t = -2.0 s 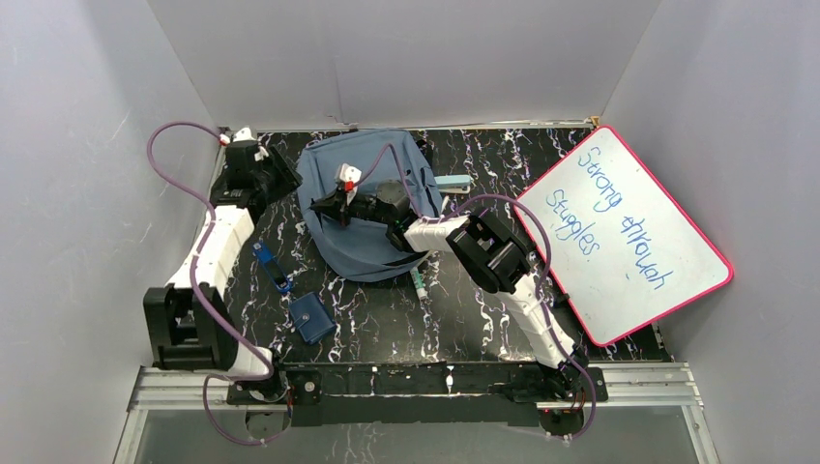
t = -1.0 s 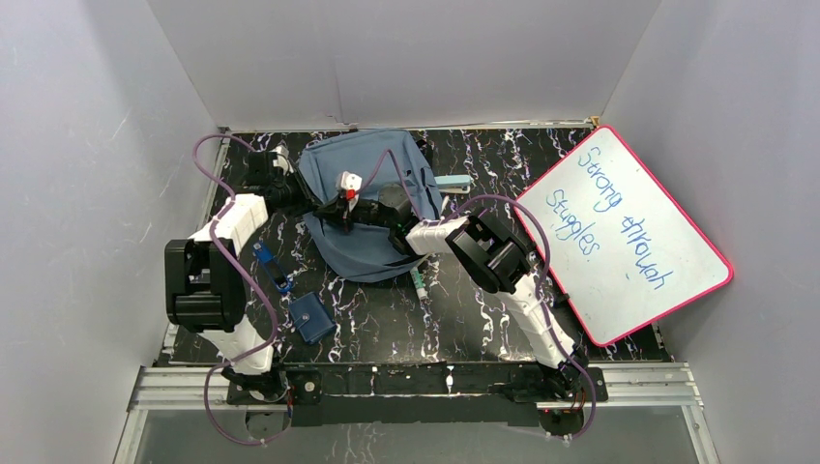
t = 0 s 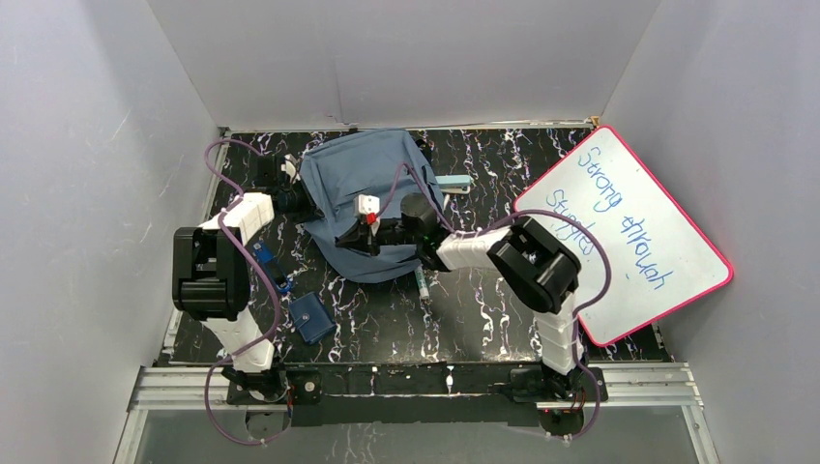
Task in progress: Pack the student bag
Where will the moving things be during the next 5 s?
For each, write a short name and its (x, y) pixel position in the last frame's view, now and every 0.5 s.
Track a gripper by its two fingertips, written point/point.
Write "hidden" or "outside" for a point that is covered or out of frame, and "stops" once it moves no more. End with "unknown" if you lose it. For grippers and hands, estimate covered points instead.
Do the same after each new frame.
robot's left gripper: (320, 215)/(322, 214) (320, 217)/(322, 216) (325, 199)/(333, 198) (343, 232)/(352, 241) (349, 243)/(356, 268) (357, 248)/(359, 269) (359, 256)/(359, 260) (359, 257)/(359, 259) (355, 258)/(355, 260) (352, 258)/(352, 261) (337, 236)/(345, 270)
robot's right gripper: (334, 243)/(334, 243) (360, 259)/(360, 259) (365, 249)/(365, 249) (369, 253)/(369, 253) (367, 256)/(367, 256) (366, 256)/(366, 256) (369, 250)/(369, 250) (390, 243)/(390, 243) (426, 218)/(426, 218) (454, 199)/(454, 199) (425, 208)/(425, 208)

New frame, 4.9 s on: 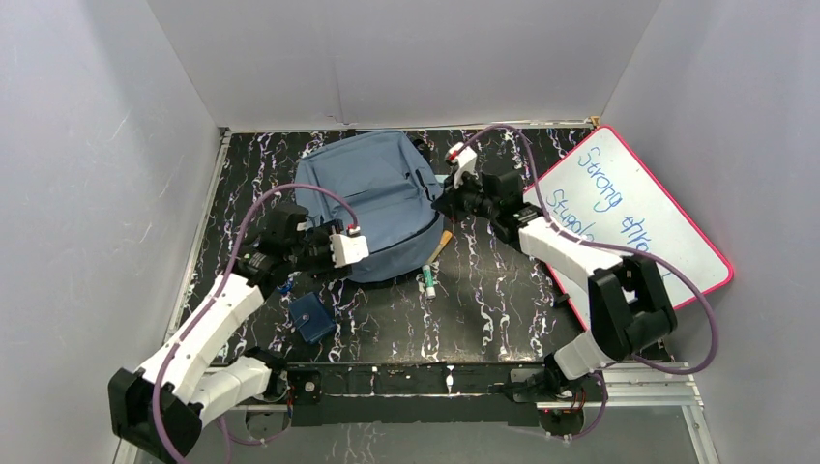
blue backpack: (369, 205) (359, 213) (355, 218) (354, 220) (354, 221) stops
robot's left gripper: (339, 240)/(344, 267) (357, 234)/(364, 274) (374, 254)/(375, 268) (374, 267)/(374, 270) (371, 270)/(371, 273) (371, 270)/(371, 273) (373, 251)/(379, 266) (367, 196)/(384, 202) (385, 173)/(398, 185) (397, 192)/(405, 205) (398, 199)/(404, 211)
robot's right gripper: (432, 203)/(432, 203) (396, 235)/(396, 235) (394, 237)/(394, 237) (401, 231)/(401, 231) (412, 209)/(412, 209) (409, 201)/(409, 201) (439, 177)/(462, 174) (460, 200)/(485, 201) (426, 224)/(443, 228) (427, 223)/(444, 228) (429, 230)/(446, 235)

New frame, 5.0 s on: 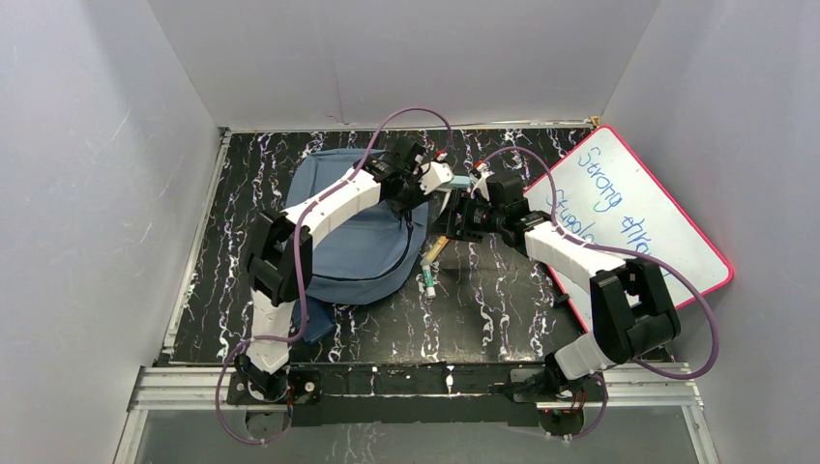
robot's left gripper: (397, 199)/(403, 211) (395, 197)/(401, 209) (396, 202)/(397, 204) (390, 191)/(392, 193) (396, 185)/(404, 194) (391, 198)/(398, 208) (392, 204)/(397, 211) (392, 203)/(394, 205) (385, 192)/(387, 194) (369, 192)/(372, 193) (367, 191)/(370, 191)
robot's right gripper: (429, 230)/(446, 235) (428, 231)/(445, 236) (428, 234)/(445, 238) (428, 233)/(444, 238) (427, 235)/(444, 241) (426, 235)/(443, 241) (426, 236)/(443, 241) (426, 236)/(443, 241) (425, 235)/(443, 241) (413, 205)/(432, 212) (394, 201)/(413, 209)

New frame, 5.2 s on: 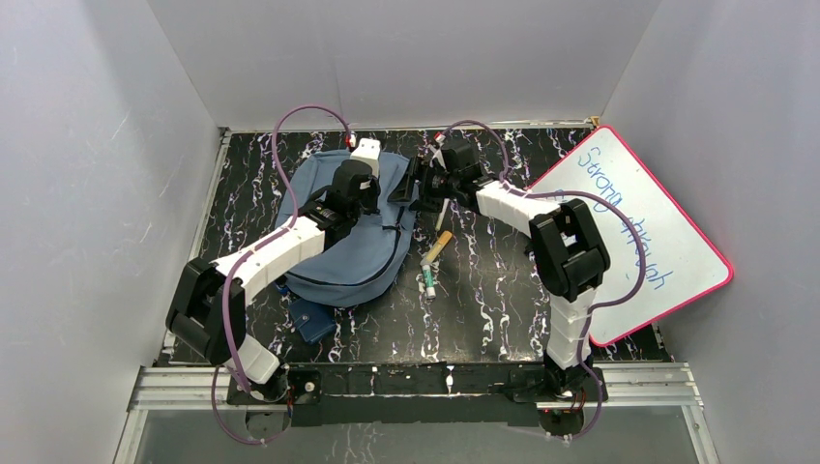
blue backpack: (347, 228) (346, 228) (346, 228) (346, 229) (345, 231) (345, 232) (345, 232) (344, 224) (341, 211) (337, 201) (339, 195)
robot's left gripper: (369, 191)/(372, 192) (373, 196)/(376, 197) (329, 195)/(332, 195) (284, 203)/(287, 202) (258, 216)/(280, 204) (258, 277)/(274, 255) (280, 287)/(292, 266) (290, 263)/(291, 261) (278, 204)/(280, 201) (261, 185)/(263, 183) (275, 169)/(277, 167)
robot's right gripper: (388, 199)/(408, 207) (390, 203)/(396, 205) (394, 205)/(394, 205) (393, 208)/(393, 208) (394, 209)/(394, 209) (395, 209)/(395, 209) (395, 210)/(395, 210) (395, 209)/(395, 209) (393, 207)/(395, 208) (397, 197)/(413, 199) (404, 161)/(422, 162)

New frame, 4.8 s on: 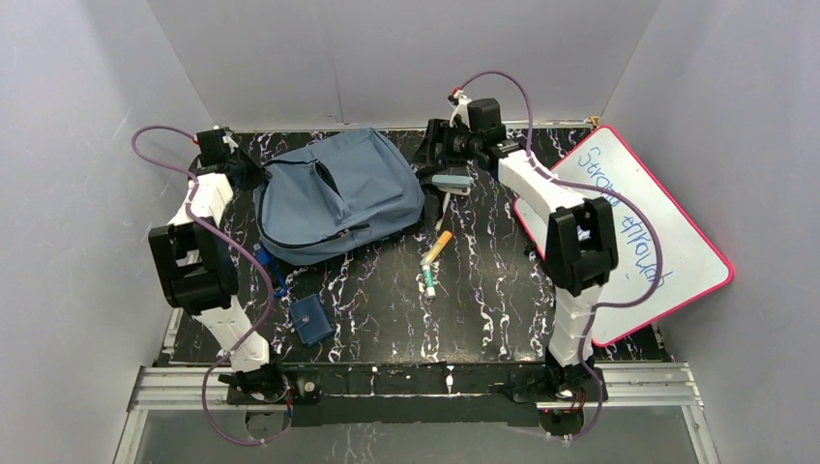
blue backpack: (338, 196) (340, 194) (341, 195) (345, 211) stops
green and white glue stick: (428, 281) (428, 281) (428, 281) (428, 281) (428, 281) (428, 281) (428, 281) (427, 281) (427, 282) (422, 282) (360, 199)
robot's left gripper: (269, 175)/(271, 173) (284, 156)/(286, 155) (282, 174)/(284, 172) (275, 204)/(277, 202) (264, 209)/(274, 197) (291, 198)/(303, 187) (380, 223)/(394, 220) (422, 276)/(437, 276) (418, 282)/(433, 284) (421, 283)/(429, 284) (365, 200)/(372, 198)
robot's right gripper: (411, 161)/(432, 162) (401, 185)/(414, 185) (404, 195)/(416, 194) (422, 195)/(439, 194) (441, 215)/(462, 213) (444, 232)/(465, 232) (456, 236)/(478, 239) (483, 234)/(506, 242) (482, 241)/(505, 248) (482, 241)/(505, 248) (445, 190)/(466, 189)

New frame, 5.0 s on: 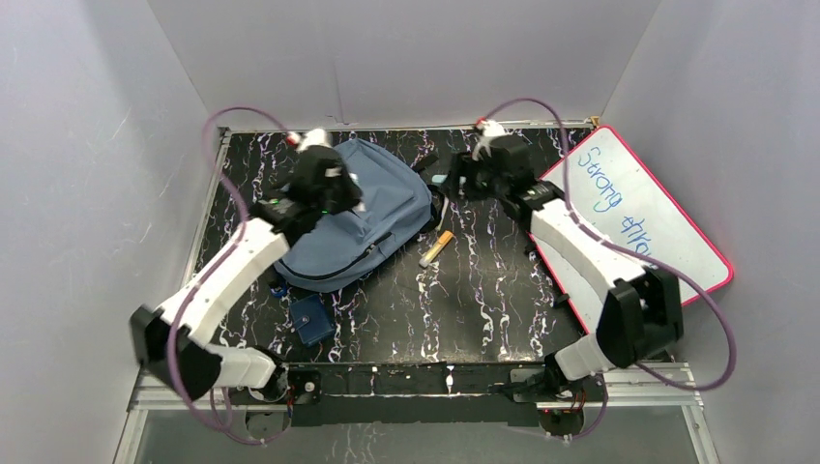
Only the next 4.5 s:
green and white glue stick: (356, 194) (284, 213) (284, 210) (295, 210) (306, 199) (325, 197) hidden hidden (338, 205) (338, 205)
robot's left gripper: (356, 196)/(364, 193) (283, 218)/(288, 212) (284, 213)/(288, 207) (294, 214)/(298, 208) (307, 201)/(309, 195) (328, 199)/(330, 193) (342, 198)/(344, 192) (353, 198)/(356, 189) (332, 210)/(346, 186) (314, 206)/(327, 190)
robot's right gripper: (440, 188)/(461, 185) (338, 190)/(357, 170) (339, 201)/(353, 179) (346, 187)/(349, 182) (341, 192)/(341, 192) (339, 192)/(339, 192) (337, 192)/(337, 192) (338, 188)/(338, 188) (342, 182)/(342, 182) (341, 191)/(341, 191)

